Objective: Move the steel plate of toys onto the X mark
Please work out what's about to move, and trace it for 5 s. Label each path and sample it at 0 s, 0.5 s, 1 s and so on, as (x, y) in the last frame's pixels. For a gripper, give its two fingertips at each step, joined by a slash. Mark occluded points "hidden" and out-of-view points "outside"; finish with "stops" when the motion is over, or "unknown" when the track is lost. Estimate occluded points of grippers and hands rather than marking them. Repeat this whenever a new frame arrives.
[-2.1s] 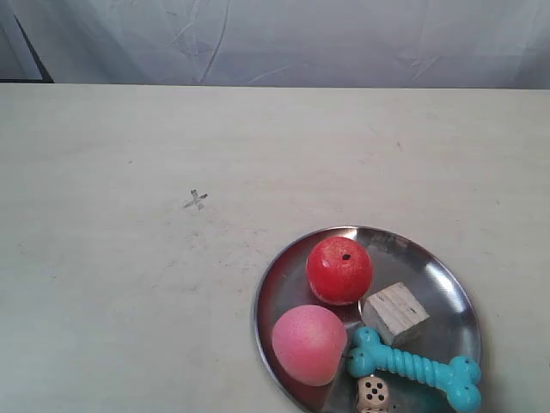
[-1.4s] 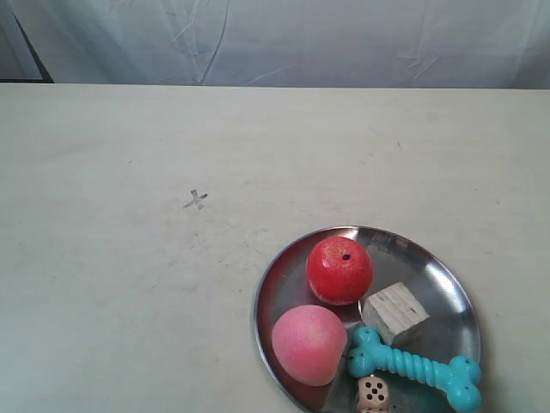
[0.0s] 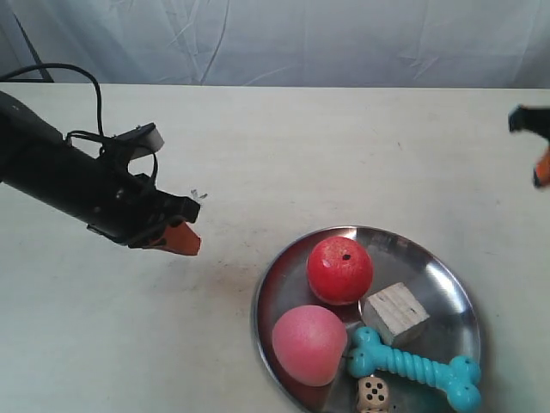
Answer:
robot's left gripper: (197, 249)/(198, 249) (206, 249)/(207, 249) (202, 234)/(225, 229) (206, 264)/(229, 258) (238, 259)/(261, 256) (233, 263)/(256, 262) (232, 291)/(255, 289) (250, 294)/(273, 293) (265, 299)/(289, 300) (272, 302)/(297, 303) (274, 298)/(299, 299)
robot's right gripper: (539, 181)/(539, 181) (518, 311)/(518, 311) (495, 325)/(495, 325) (452, 332)/(525, 353) (443, 324)/(518, 345) (438, 336)/(502, 362) (443, 342)/(495, 365) (445, 342)/(496, 368) (443, 340)/(494, 368) (448, 331)/(488, 354) (463, 346)/(480, 355)

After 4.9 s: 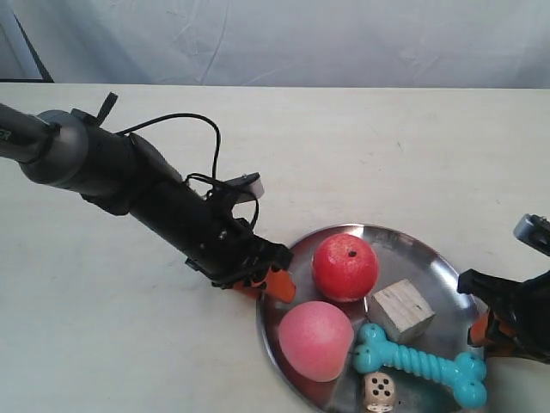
steel plate of toys: (372, 323) (376, 319) (363, 326) (348, 340) (336, 334) (330, 313) (308, 288) (270, 235) (229, 205) (206, 205) (209, 202)
robot's left gripper: (272, 298)/(297, 299) (287, 290)/(293, 290) (275, 298)/(281, 300) (256, 309)/(262, 311) (233, 316)/(240, 321) (229, 296)/(236, 301) (218, 269)/(226, 274) (186, 226)/(193, 229) (142, 207)/(150, 210) (117, 197)/(127, 200) (118, 206)/(148, 209)
robot's right gripper: (464, 340)/(483, 349) (466, 355)/(473, 358) (453, 369)/(459, 372) (447, 386)/(452, 388) (436, 380)/(438, 381) (427, 368)/(430, 369) (412, 328)/(414, 330) (368, 279)/(371, 281) (315, 234)/(318, 236) (284, 206)/(288, 208) (286, 199)/(295, 204)

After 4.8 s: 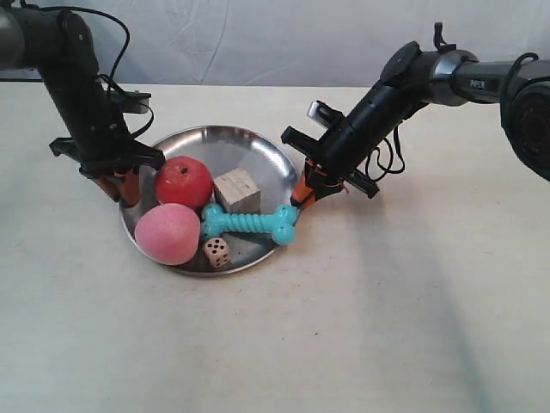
robot's left gripper: (124, 200)/(138, 202) (114, 207)/(149, 210) (92, 179)/(104, 182) (79, 19)/(80, 19) outside outside outside outside outside outside outside
robot's right gripper: (290, 204)/(293, 205) (279, 191)/(298, 203) (339, 141)/(343, 144) (405, 20)/(405, 20) (494, 127)/(494, 126) (511, 169)/(511, 169) outside outside outside stops

